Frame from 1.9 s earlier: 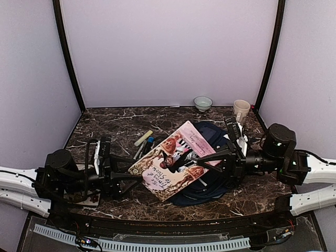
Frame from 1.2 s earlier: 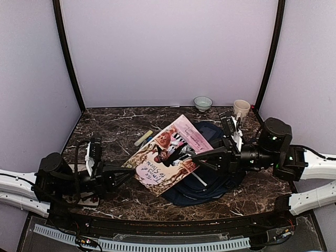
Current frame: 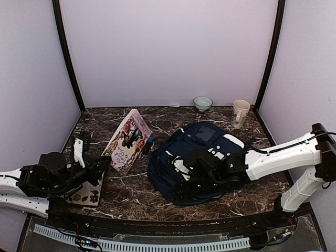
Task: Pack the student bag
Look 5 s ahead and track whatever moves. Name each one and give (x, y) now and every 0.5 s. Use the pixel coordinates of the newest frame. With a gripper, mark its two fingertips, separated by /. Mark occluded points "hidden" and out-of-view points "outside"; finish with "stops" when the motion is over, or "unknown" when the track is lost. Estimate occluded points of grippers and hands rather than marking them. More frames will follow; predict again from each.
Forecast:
pink illustrated book: (127, 142) (127, 142) (128, 143) (138, 150) (151, 163) (163, 180) (171, 173) (176, 173) (179, 174) (181, 172) (185, 172)
navy blue backpack: (196, 163) (196, 163) (196, 163) (199, 160) (201, 157) (200, 157) (201, 157) (201, 159) (200, 161) (199, 163) (198, 166)
left gripper: (110, 157)/(111, 160) (110, 157)/(111, 160) (111, 158)/(112, 161) (117, 164)/(118, 166) (128, 173)/(128, 176) (142, 184)/(142, 187) (150, 177)/(150, 180) (155, 176)/(155, 179) (158, 177)/(158, 180) (159, 176)/(159, 179) (165, 175)/(165, 179)
right gripper: (172, 189)/(177, 197) (174, 185)/(177, 192) (178, 180)/(180, 185) (184, 167)/(186, 172) (189, 156)/(191, 160) (192, 151)/(193, 155) (194, 149)/(195, 153) (192, 153)/(193, 157) (189, 157)/(191, 161) (188, 157)/(190, 161) (183, 168)/(185, 172)

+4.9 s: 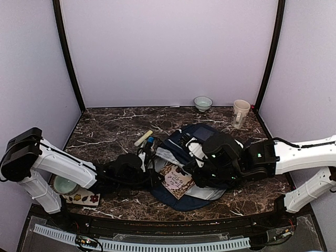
left gripper: (164, 176)/(164, 180) (169, 171)/(168, 175) (162, 159)/(164, 172) (136, 156)/(135, 170) (119, 156)/(118, 170) (123, 155)/(123, 166) (141, 155)/(137, 165) (153, 164)/(150, 172) (166, 173)/(164, 180) (186, 176)/(183, 201) (171, 161)/(175, 192)
right gripper: (183, 167)/(185, 171) (184, 172)/(186, 176) (184, 177)/(186, 181) (182, 181)/(184, 186) (172, 187)/(179, 195) (170, 178)/(177, 189) (173, 175)/(180, 186) (190, 171)/(194, 181) (206, 168)/(207, 176) (209, 163)/(210, 171) (211, 162)/(213, 173)

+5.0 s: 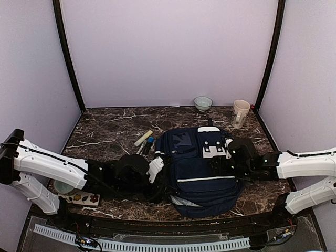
navy blue backpack: (200, 171) (200, 171) (200, 171) (200, 171) (200, 171) (199, 171) (195, 169) (194, 166) stops
left gripper: (171, 161)/(176, 192) (162, 169)/(160, 191) (167, 175)/(165, 191) (168, 178)/(167, 192) (168, 181)/(166, 189) (166, 184)/(165, 189) (166, 187)/(165, 192) (187, 206)/(180, 223) (176, 191)/(170, 213) (149, 169)/(150, 180) (155, 164)/(154, 171)
right gripper: (211, 162)/(213, 173) (208, 166)/(213, 177) (207, 169)/(213, 179) (203, 173)/(210, 182) (191, 180)/(199, 189) (170, 177)/(175, 185) (161, 173)/(164, 178) (162, 166)/(164, 173) (169, 170)/(173, 179) (169, 192)/(175, 201) (174, 202)/(179, 208)

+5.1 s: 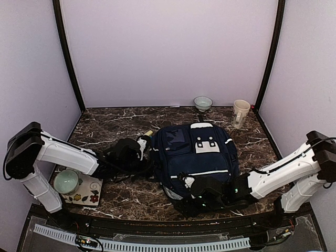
navy blue backpack: (195, 166) (196, 166) (197, 163) (196, 164) (193, 166) (192, 166) (192, 166) (192, 165) (196, 155) (197, 151) (197, 151)
left gripper: (156, 163)/(155, 169) (162, 168)/(161, 172) (170, 177)/(169, 182) (181, 187)/(179, 191) (177, 190)/(175, 194) (167, 189)/(166, 193) (169, 187)/(168, 191) (168, 185)/(167, 190) (164, 176)/(167, 192) (178, 180)/(175, 196) (190, 180)/(186, 193)
right gripper: (175, 204)/(180, 209) (188, 199)/(191, 204) (208, 189)/(209, 194) (223, 186)/(225, 191) (208, 194)/(211, 201) (198, 209)/(208, 218) (188, 223)/(198, 233) (186, 219)/(195, 229) (210, 196)/(217, 205) (218, 186)/(224, 195) (218, 185)/(223, 194)

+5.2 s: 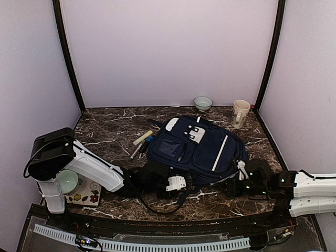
navy blue backpack: (197, 151) (197, 151) (198, 151) (199, 151) (200, 152) (200, 152) (201, 152) (201, 152) (200, 153) (197, 153) (192, 155)
left gripper: (193, 179)/(190, 192) (193, 177)/(191, 187) (194, 176)/(192, 183) (194, 173)/(193, 179) (196, 173)/(195, 178) (199, 172)/(198, 177) (201, 172)/(200, 176) (201, 172)/(200, 177) (201, 173)/(200, 178) (196, 174)/(195, 178) (186, 177)/(185, 182)
right gripper: (218, 184)/(223, 194) (214, 185)/(221, 194) (212, 186)/(219, 194) (215, 191)/(220, 202) (207, 189)/(211, 199) (204, 188)/(208, 197) (203, 188)/(207, 196) (199, 189)/(202, 196) (214, 184)/(217, 191) (231, 178)/(232, 183) (232, 180)/(233, 186)

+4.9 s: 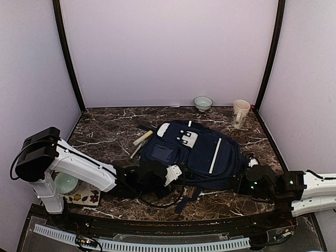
navy blue backpack: (193, 155) (186, 159) (185, 159) (185, 159) (185, 159) (185, 159) (184, 159) (183, 160) (181, 161) stops
pale yellow highlighter: (143, 138) (141, 138) (141, 139) (141, 139) (141, 139) (141, 139) (140, 139) (139, 140) stops
left gripper: (187, 176)/(186, 181) (177, 182)/(176, 187) (176, 182)/(175, 187) (176, 182)/(175, 187) (176, 182)/(175, 187) (176, 182)/(175, 187) (174, 182)/(173, 187) (169, 181)/(168, 187) (167, 181)/(166, 188) (174, 182)/(172, 190) (198, 184)/(195, 193)
right gripper: (233, 179)/(234, 185) (223, 186)/(225, 191) (221, 186)/(223, 192) (219, 186)/(221, 192) (212, 186)/(214, 193) (202, 189)/(204, 196) (209, 187)/(211, 194) (223, 184)/(226, 191) stops

